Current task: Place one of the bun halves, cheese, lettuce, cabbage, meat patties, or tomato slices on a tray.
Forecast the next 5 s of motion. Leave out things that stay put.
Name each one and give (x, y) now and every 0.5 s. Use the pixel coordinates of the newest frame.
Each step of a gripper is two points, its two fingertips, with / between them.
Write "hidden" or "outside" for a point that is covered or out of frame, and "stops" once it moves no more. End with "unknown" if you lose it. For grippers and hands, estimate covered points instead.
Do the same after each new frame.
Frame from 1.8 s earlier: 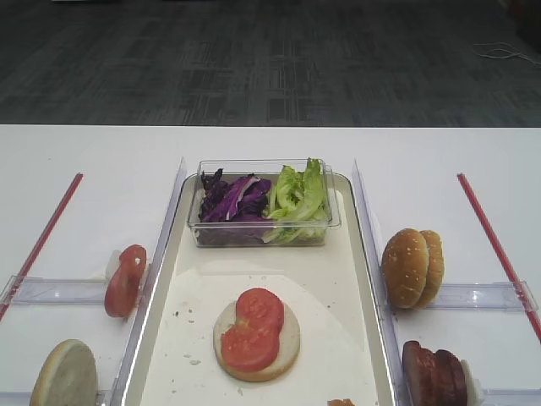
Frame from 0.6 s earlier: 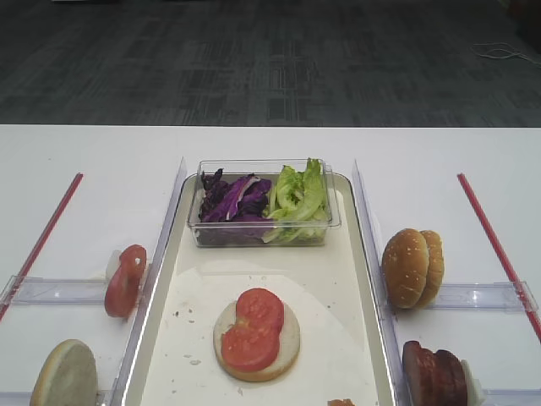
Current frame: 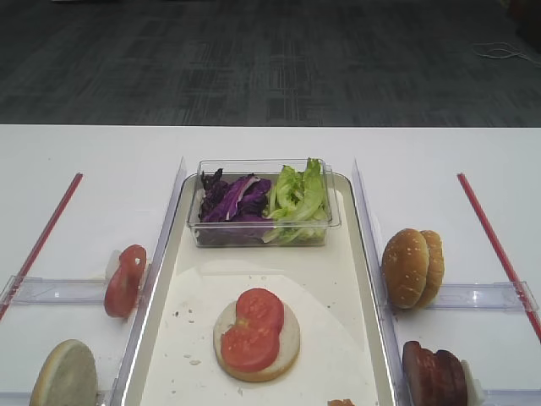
robot's right gripper: outside outside (466, 379)/outside (389, 370)/(466, 375) (370, 340)/(441, 348) (378, 349)/(433, 354) (373, 369)/(428, 375) (366, 364)/(418, 370) (375, 373)/(417, 376) (398, 379)/(415, 379) (405, 383)/(418, 384)

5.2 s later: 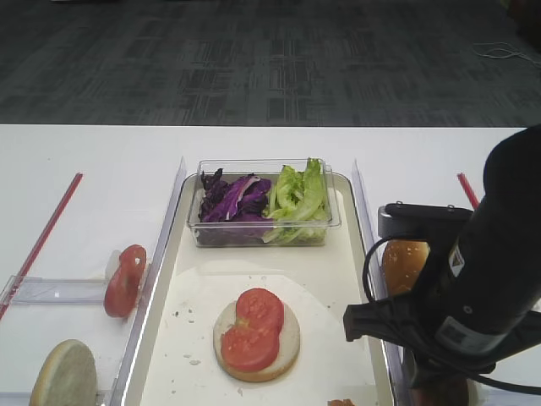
round pink meat slice: (423, 378) (422, 373) (399, 346) (349, 329) (299, 309) (234, 316) (240, 306) (237, 315) (241, 319) (245, 320) (248, 322)
robot's right gripper: (407, 381)/(420, 381) (410, 377)/(423, 377) (392, 342)/(405, 343) (339, 322)/(351, 323) (295, 298)/(306, 300) (237, 308)/(247, 311) (244, 294)/(253, 297) (234, 312)/(242, 316) (242, 310)/(250, 314) (245, 311)/(256, 316) (244, 314)/(269, 324)

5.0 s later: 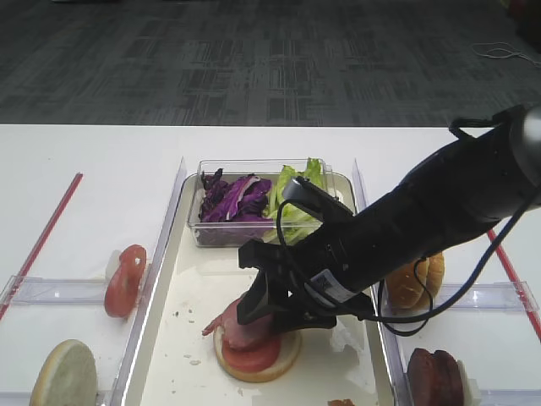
robot's right gripper: (244, 314)/(269, 324) (249, 308)/(275, 317) (266, 304)/(294, 312) (279, 288)/(309, 292) (329, 249)/(362, 248) (335, 227)/(369, 225) (343, 224)/(376, 222) (419, 171)/(453, 173) (496, 142)/(532, 145) (514, 141)/outside outside

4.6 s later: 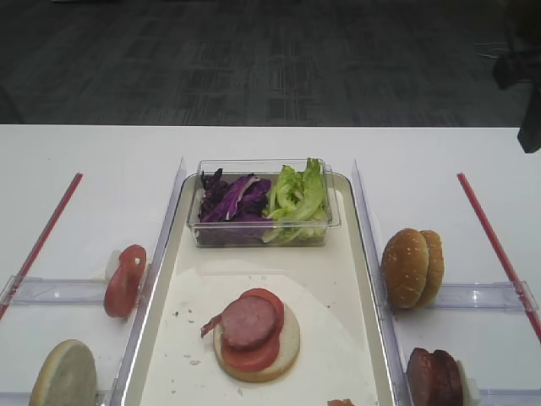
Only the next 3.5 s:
robot's right gripper: (529, 140)/outside outside outside outside outside stops

